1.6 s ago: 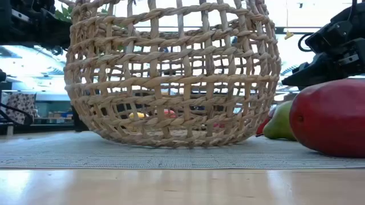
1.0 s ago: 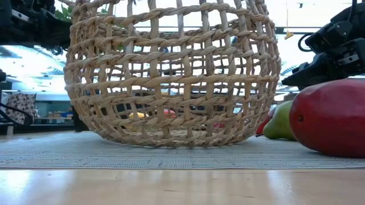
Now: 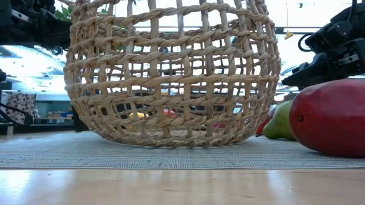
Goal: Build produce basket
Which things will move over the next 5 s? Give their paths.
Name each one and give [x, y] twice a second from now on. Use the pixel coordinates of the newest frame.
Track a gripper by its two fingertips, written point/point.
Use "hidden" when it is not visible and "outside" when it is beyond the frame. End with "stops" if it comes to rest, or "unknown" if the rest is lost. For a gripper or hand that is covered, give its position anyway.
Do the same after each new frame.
robot's left gripper: [90, 31]/[89, 30] [90, 30]/[89, 29] [92, 19]/[90, 16] [92, 9]/[91, 7] [105, 53]/[105, 53] [113, 72]/[114, 72] [144, 84]/[145, 84] [158, 91]/[160, 91] [162, 108]/[166, 108] [155, 116]/[156, 114] [163, 121]/[162, 122]

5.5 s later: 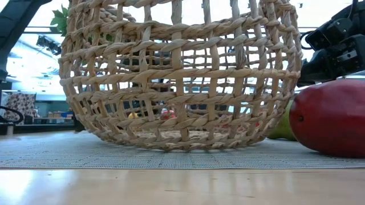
green cucumber: [153, 126] [157, 114] [159, 55] hidden hidden hidden hidden hidden hidden hidden hidden
robot's left gripper: [156, 130]/[157, 134] [153, 127]/[153, 129] [157, 65]/[159, 65] [149, 7]/[152, 3] outside outside outside outside outside outside outside

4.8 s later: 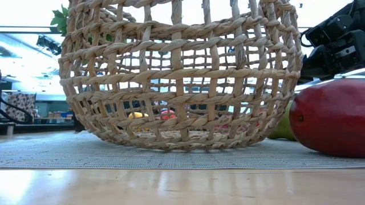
green cucumber: hidden hidden hidden hidden hidden [195, 3] [201, 32] [190, 81] [152, 116] [145, 124] [145, 124]
robot's left gripper: outside outside outside outside outside [185, 10]/[177, 4] [196, 44]/[180, 48] [189, 74]/[169, 77] [197, 38]/[173, 42] [181, 16]/[177, 12] [166, 75]/[167, 76]
robot's right gripper: [281, 73]/[278, 75] [281, 73]/[278, 75] [281, 73]/[278, 75] [281, 73]/[278, 75] [281, 71]/[278, 73] [281, 71]/[278, 73] [280, 71]/[278, 72] [280, 69]/[277, 70] stops

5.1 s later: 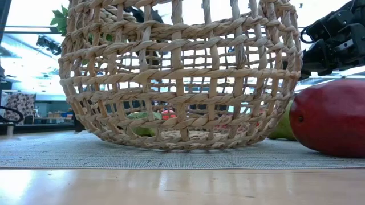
yellow bell pepper: hidden hidden hidden [133, 121] [132, 121] [130, 122] [129, 123] [128, 123] [131, 120] [142, 85] [167, 25]
robot's left gripper: [162, 81]/[164, 83] [150, 107]/[153, 113] [140, 116]/[145, 122] [137, 117]/[138, 122] [141, 101]/[142, 105] [131, 108]/[135, 110] [126, 114]/[131, 117] [124, 117]/[130, 121] [127, 113]/[131, 116] [142, 83]/[148, 82] [168, 29]/[170, 14]

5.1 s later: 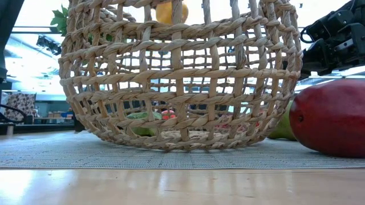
yellow bell pepper: [172, 13] [170, 1] hidden hidden hidden [193, 31] [211, 20] [204, 46] [197, 73] [193, 88] [194, 86]
robot's left gripper: [170, 19]/[170, 1] outside outside outside outside/[165, 16] [199, 29]/[164, 49] outside/[197, 12] [213, 41]/[183, 57] [207, 72]/[181, 83] [204, 73]/[175, 81] [203, 73]/[182, 76]

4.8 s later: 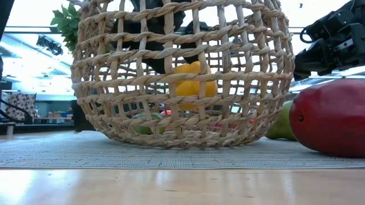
yellow bell pepper: [194, 86] [195, 87] [195, 87] [192, 104] [190, 114] stops
robot's left gripper: [203, 72]/[177, 78] [201, 74]/[180, 77] [202, 73]/[178, 76] [207, 49]/[187, 60] outside [182, 40]/[191, 37] [163, 83]/[173, 80] [175, 96]/[184, 92] [173, 109]/[182, 104] [166, 119]/[175, 115] [166, 123]/[176, 121]

